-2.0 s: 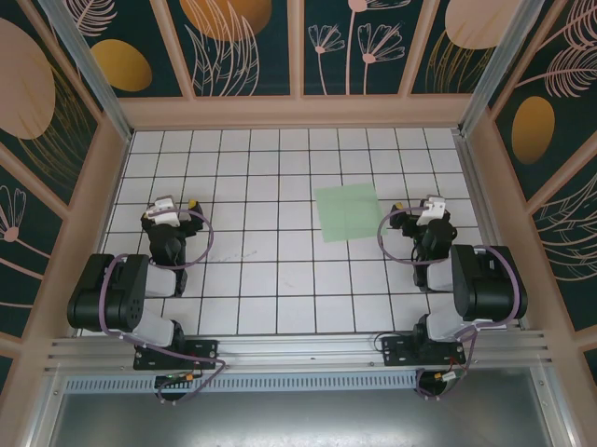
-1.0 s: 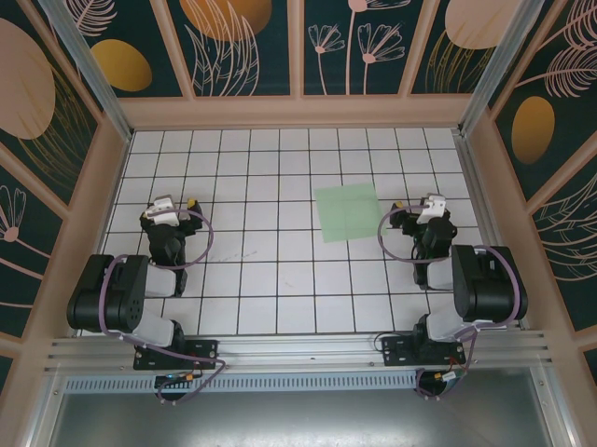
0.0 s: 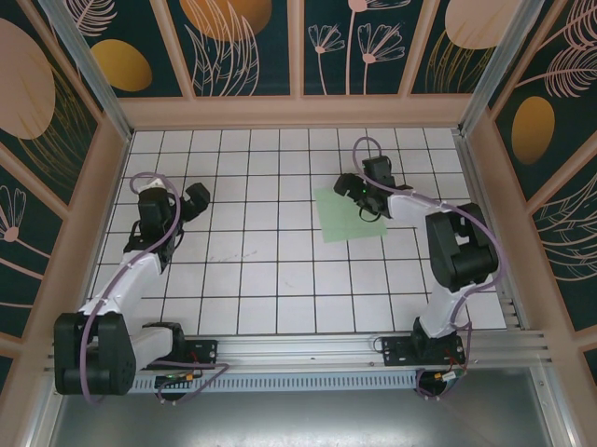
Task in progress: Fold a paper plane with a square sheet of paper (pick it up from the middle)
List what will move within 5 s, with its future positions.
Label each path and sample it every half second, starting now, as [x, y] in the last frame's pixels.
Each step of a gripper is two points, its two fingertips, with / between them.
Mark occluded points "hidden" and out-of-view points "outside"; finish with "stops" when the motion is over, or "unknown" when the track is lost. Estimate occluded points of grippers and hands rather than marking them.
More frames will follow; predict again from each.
light green paper sheet: [350, 212] [347, 215] [337, 227] [327, 240] [327, 240] [325, 239] [313, 231] [301, 223] [294, 219] [290, 217] [287, 217]
robot's left gripper: [176, 206]/[200, 189] [187, 212]/[210, 195] [192, 214]/[213, 197] [196, 217]/[216, 201] [198, 218]/[218, 201] [199, 219]/[219, 202] [200, 220]/[219, 203] [228, 223]/[242, 208] [263, 221]/[267, 212] [274, 217]/[275, 211] [273, 214]/[273, 212]
robot's right gripper: [341, 186]/[363, 199] [332, 200]/[354, 212] [306, 231]/[332, 239] [311, 233]/[342, 233] [314, 238]/[342, 235] [317, 237]/[342, 235] [322, 235]/[342, 234] [309, 223]/[320, 226] [298, 204]/[304, 210] [296, 201]/[300, 209] [291, 208]/[296, 216]

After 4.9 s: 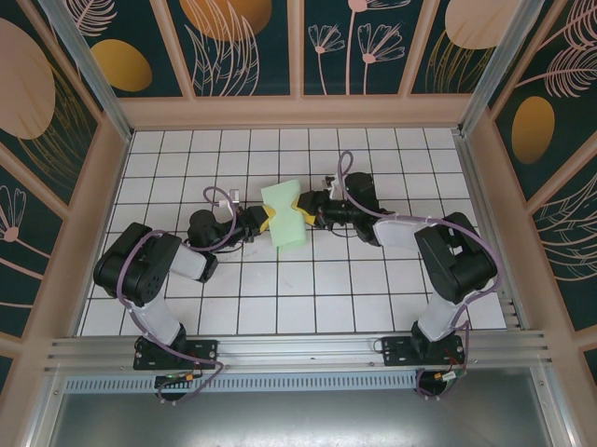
light green paper sheet: [286, 215] [288, 226] [300, 233] [307, 237] [306, 240] stops
robot's left gripper: [274, 214]/[274, 212] [273, 220]/[273, 220] [288, 222]/[289, 222] [302, 228]/[302, 227] [297, 236]/[297, 236] [292, 238]/[299, 234] [265, 230]/[284, 218] [257, 225]/[282, 213] [261, 225]/[284, 214] [247, 225]/[267, 210] [258, 226]/[273, 215]
robot's right gripper: [293, 205]/[297, 212] [290, 217]/[302, 229] [306, 217]/[326, 231] [318, 230]/[333, 239] [312, 233]/[325, 240] [314, 238]/[324, 242] [315, 240]/[324, 243] stops

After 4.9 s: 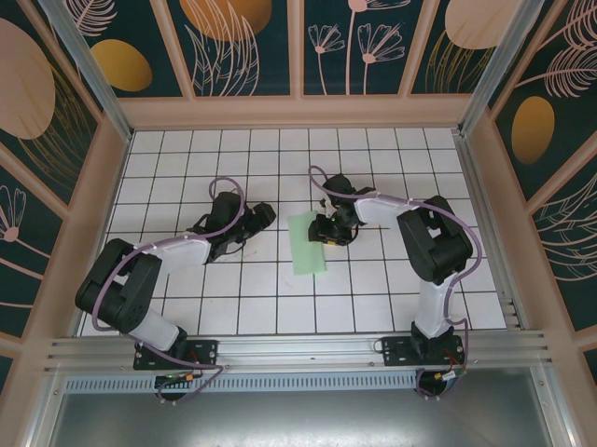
robot's left gripper: [255, 225]/[271, 213] [281, 229]/[289, 225] [294, 236]/[298, 234] [295, 238]/[297, 237] [295, 238]/[297, 238] [295, 238]/[297, 238] [296, 237]/[299, 236] [298, 237]/[299, 236] [296, 241]/[297, 240] stops
robot's right gripper: [314, 244]/[326, 245] [314, 244]/[326, 246] [314, 244]/[326, 246] [314, 244]/[326, 246] [314, 245]/[326, 246] [313, 245]/[326, 246] [313, 244]/[326, 246] [313, 245]/[326, 246] [313, 244]/[326, 245] [320, 228]/[336, 230] [311, 228]/[311, 228]

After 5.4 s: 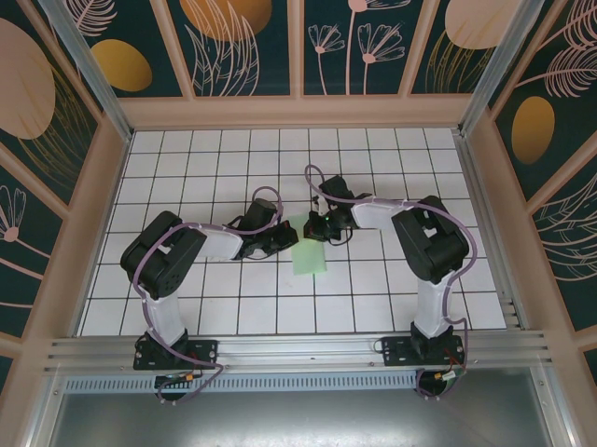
robot's right gripper: [306, 236]/[306, 237] [308, 238]/[309, 238] [333, 236]/[333, 236] [310, 231]/[310, 231] [328, 224]/[329, 225] [311, 225]/[311, 225] [324, 213]/[324, 213] [310, 217]/[310, 217] [328, 208]/[329, 208] [311, 231]/[311, 232] [313, 244]/[314, 244]

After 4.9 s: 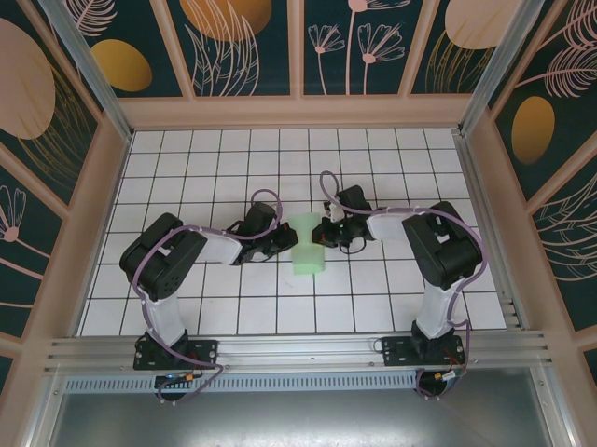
robot's right gripper: [312, 241]/[312, 241] [326, 249]/[326, 249] [312, 247]/[312, 247] [323, 258]/[324, 258] [308, 254]/[309, 254] [320, 271]/[320, 271] [313, 259]/[313, 259] [314, 262]/[314, 262] [303, 253]/[304, 253] [302, 252]/[302, 252] [311, 267]/[311, 267]

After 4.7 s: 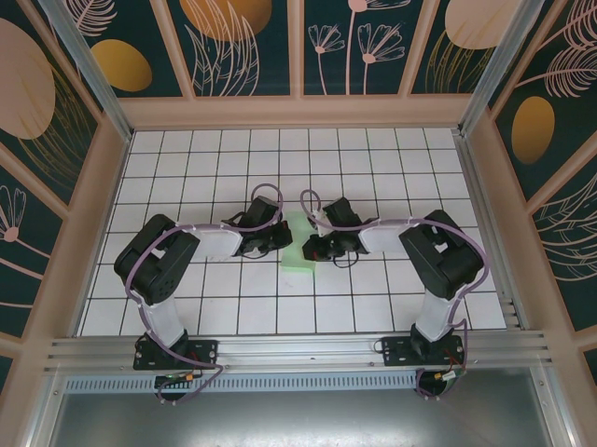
light green paper sheet: [299, 242] [299, 241] [299, 240] [297, 238] [294, 240] [285, 248] stops
robot's left gripper: [288, 239]/[289, 239] [289, 239]/[289, 239] [278, 232]/[279, 232] [279, 217]/[280, 217] [270, 221]/[277, 217] [280, 233]/[282, 232] [294, 250]/[294, 250] [291, 255]/[292, 255] [291, 254]/[292, 254] [291, 254]/[292, 254] [296, 223]/[297, 223]
robot's right gripper: [304, 255]/[304, 255] [315, 271]/[316, 271] [312, 235]/[313, 235] [303, 223]/[304, 223] [304, 227]/[305, 227] [300, 226]/[300, 226] [295, 234]/[295, 234] [295, 233]/[295, 233] [293, 228]/[293, 228] [301, 202]/[301, 203] [304, 222]/[305, 222]

